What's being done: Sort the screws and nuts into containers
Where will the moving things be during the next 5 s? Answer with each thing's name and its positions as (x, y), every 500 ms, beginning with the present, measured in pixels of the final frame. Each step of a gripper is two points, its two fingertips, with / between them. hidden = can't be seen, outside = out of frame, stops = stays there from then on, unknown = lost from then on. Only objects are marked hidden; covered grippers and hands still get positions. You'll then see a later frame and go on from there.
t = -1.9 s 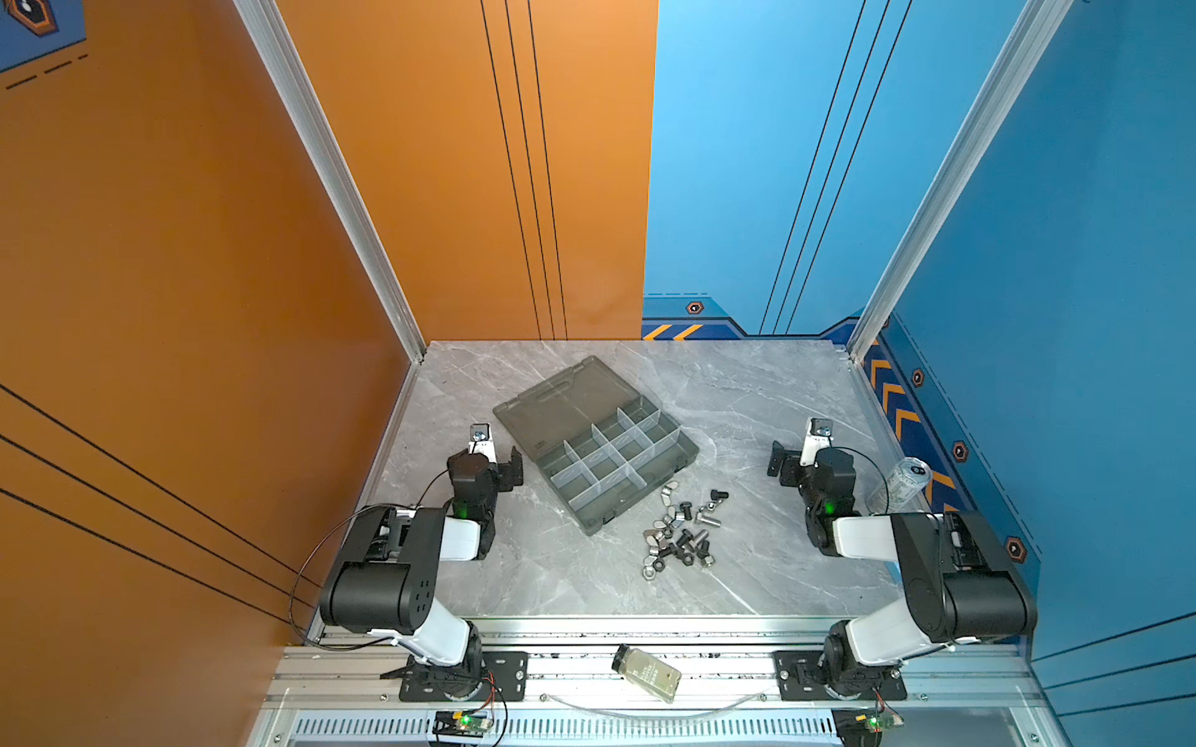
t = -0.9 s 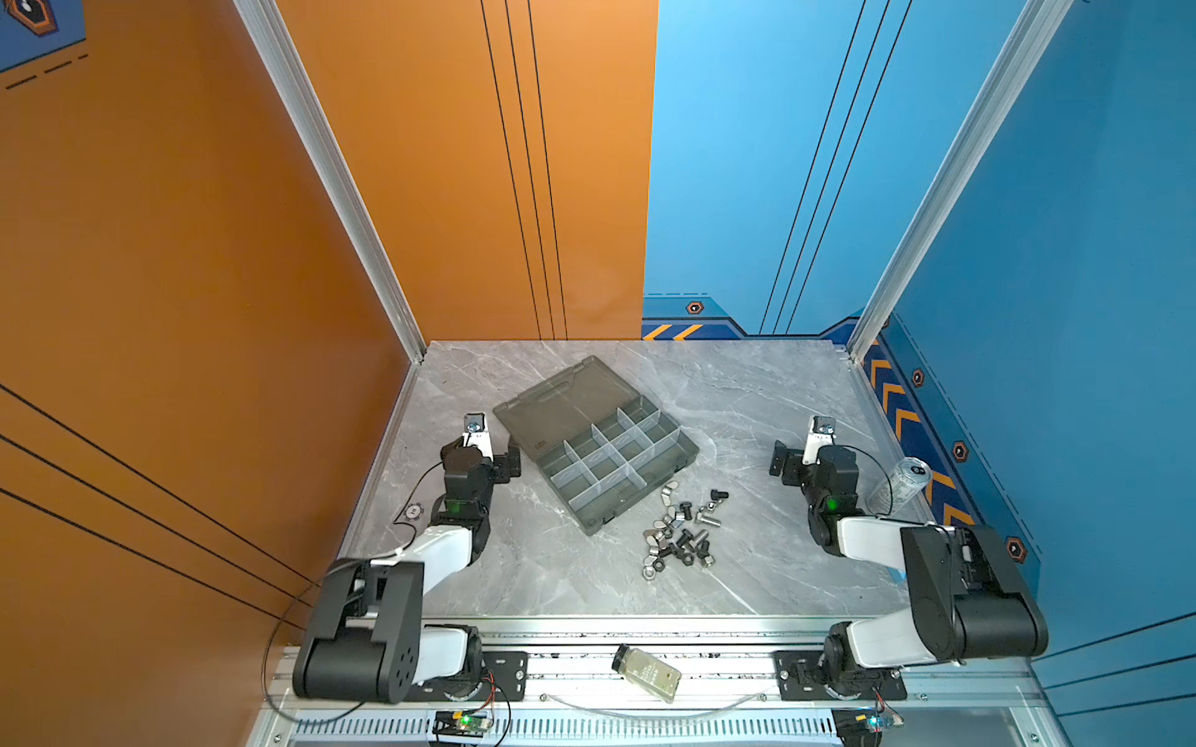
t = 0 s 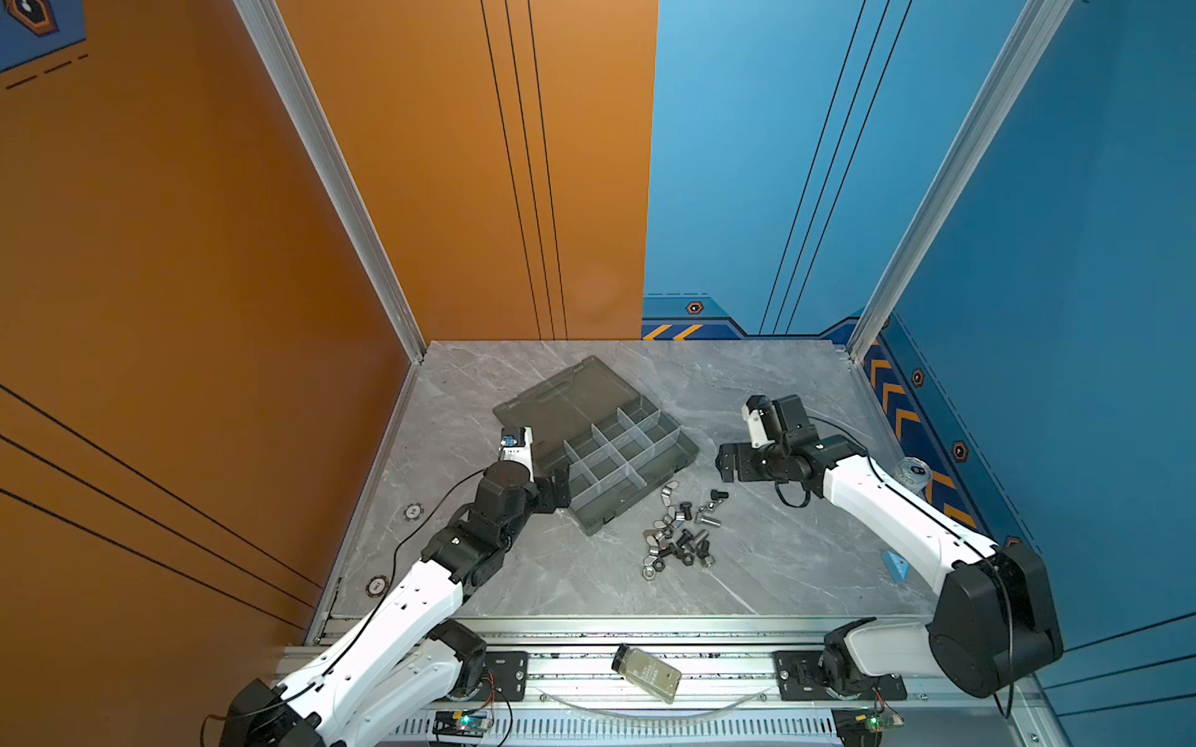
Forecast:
robot's left gripper: (519, 464)/(567, 465) (547, 497)/(594, 499) (552, 502)/(599, 505) stops
robot's right gripper: (718, 463)/(762, 461) (702, 496)/(746, 495) (704, 495)/(742, 504) (700, 488)/(736, 507) (695, 493)/(727, 513) (693, 494)/(717, 509) (692, 494)/(714, 504) (700, 502)/(719, 509) (705, 504)/(714, 507) (706, 505)/(713, 506) (698, 489)/(705, 489)

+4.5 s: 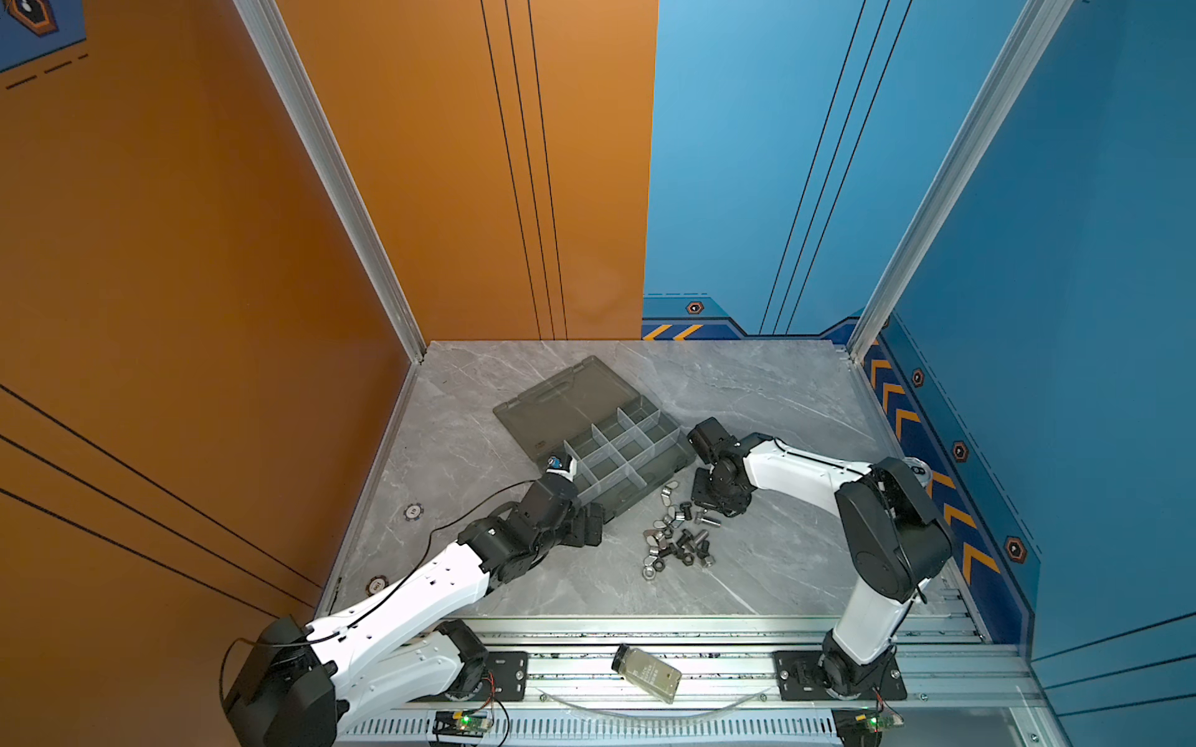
robot's left gripper: (557, 506)/(603, 512) (555, 502)/(599, 504) (553, 505)/(594, 504) (545, 509)/(584, 505) stops
robot's right gripper: (706, 504)/(712, 506) (697, 486)/(704, 486) (649, 448)/(655, 448) (590, 465)/(596, 464) (576, 474)/(582, 472) (576, 476)/(582, 475) (574, 477)/(585, 474) (601, 473)/(613, 470) (645, 530)/(660, 527) (665, 503)/(680, 503) (661, 488)/(675, 490)

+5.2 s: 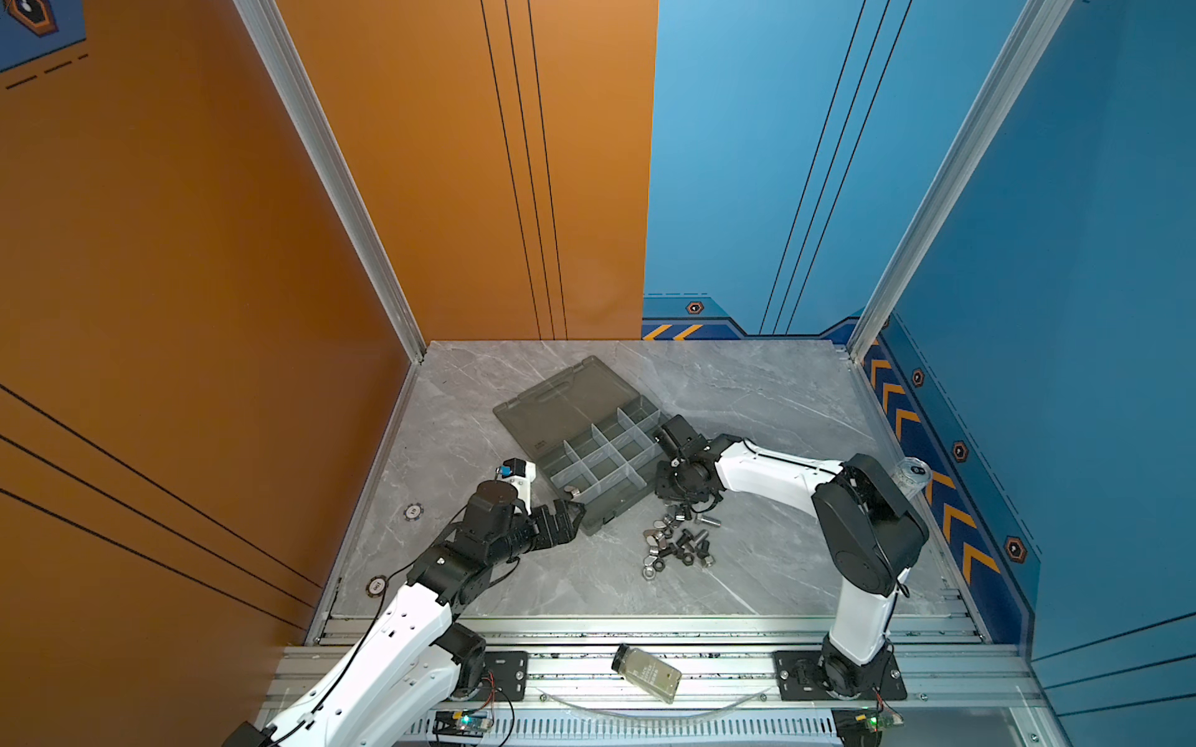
robot's right gripper: (661, 490)/(675, 492) (661, 491)/(674, 493) (666, 492)/(672, 493) (667, 479)/(673, 479) (599, 460)/(604, 459) (568, 469)/(573, 468) (571, 480)/(576, 479) (571, 482)/(582, 478) (597, 472)/(609, 468) (646, 527)/(659, 522) (645, 543)/(659, 539)

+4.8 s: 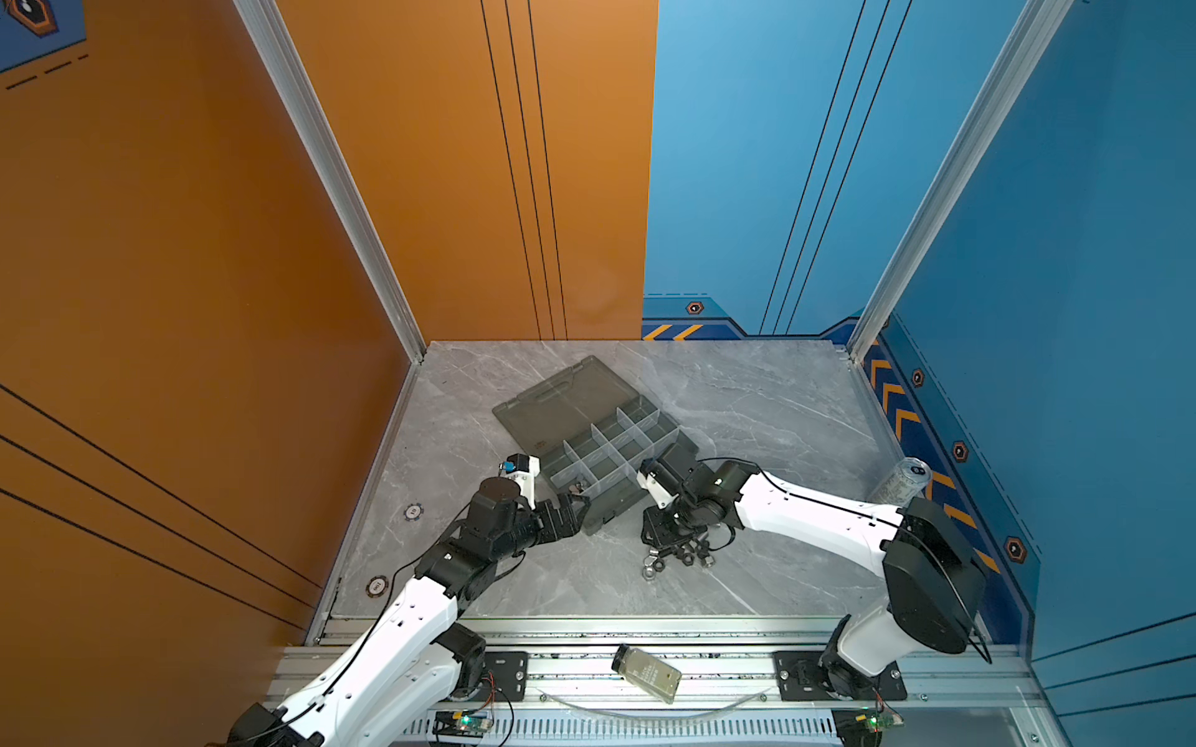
silver nut: (652, 547) hidden hidden hidden hidden hidden hidden hidden hidden hidden (570, 487)
robot's right gripper: (644, 539)/(657, 535) (648, 550)/(662, 547) (649, 552)/(663, 549) (644, 558)/(658, 554) (646, 553)/(657, 550) (648, 551)/(654, 550) (636, 526)/(641, 524) (586, 479)/(591, 477) (574, 481)/(579, 479) stops

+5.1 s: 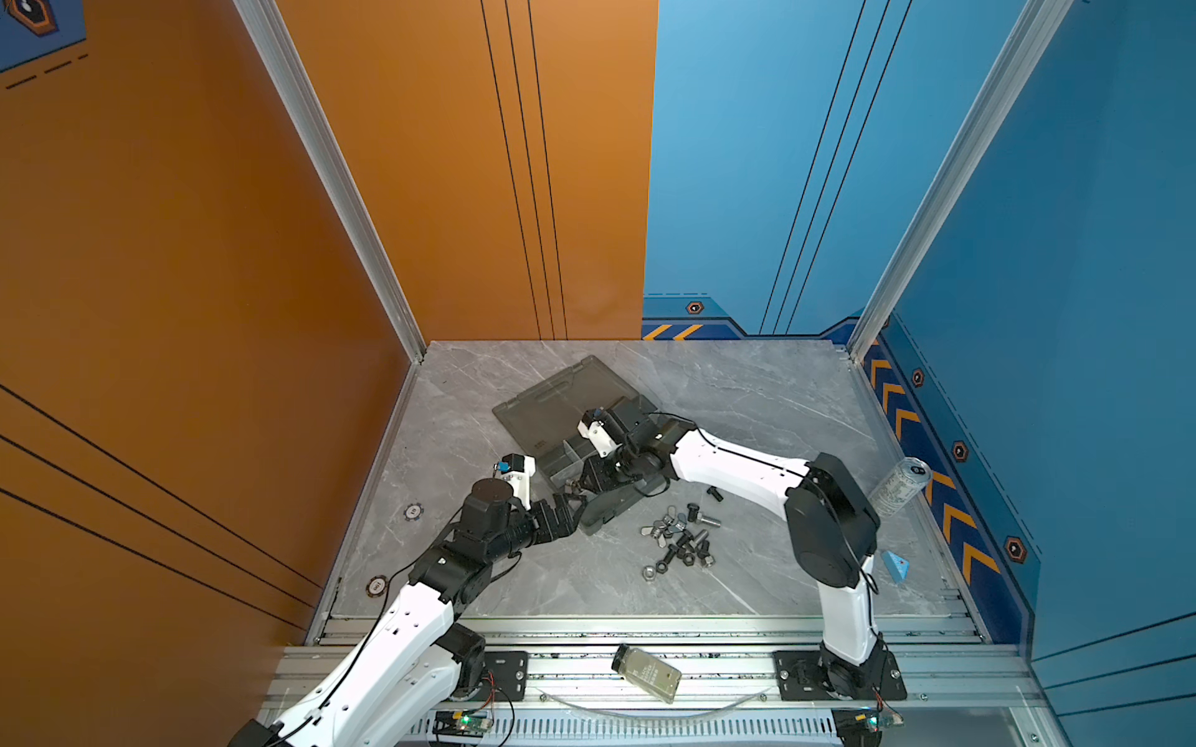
robot's right gripper: (581, 484)/(593, 480) (628, 507)/(642, 501) (644, 528)/(658, 521) (648, 532)/(661, 523) (648, 535)/(661, 527) (647, 538)/(659, 531) (652, 539)/(656, 536) (642, 514)/(646, 511) (593, 460)/(598, 458) (573, 473)/(577, 471) (576, 480)/(586, 475)

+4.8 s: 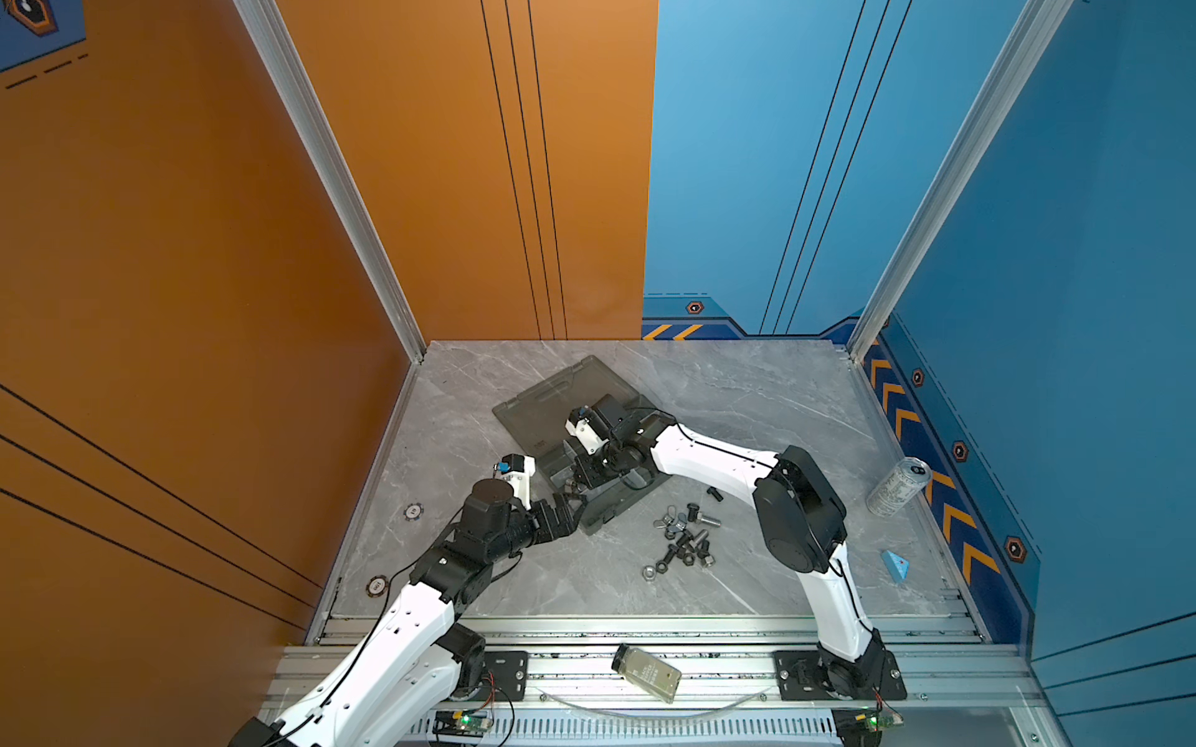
silver nut: (667, 517) (667, 517) (667, 517) (667, 517) hidden hidden hidden hidden hidden (639, 502) (608, 482)
robot's right gripper: (576, 478)/(582, 475) (577, 481)/(589, 476) (607, 480)/(619, 474) (653, 506)/(668, 504) (659, 512)/(675, 511) (661, 518)/(677, 518) (657, 520)/(672, 520) (652, 523)/(664, 522) (654, 523)/(661, 522) (649, 508)/(656, 507) (602, 463)/(608, 461)

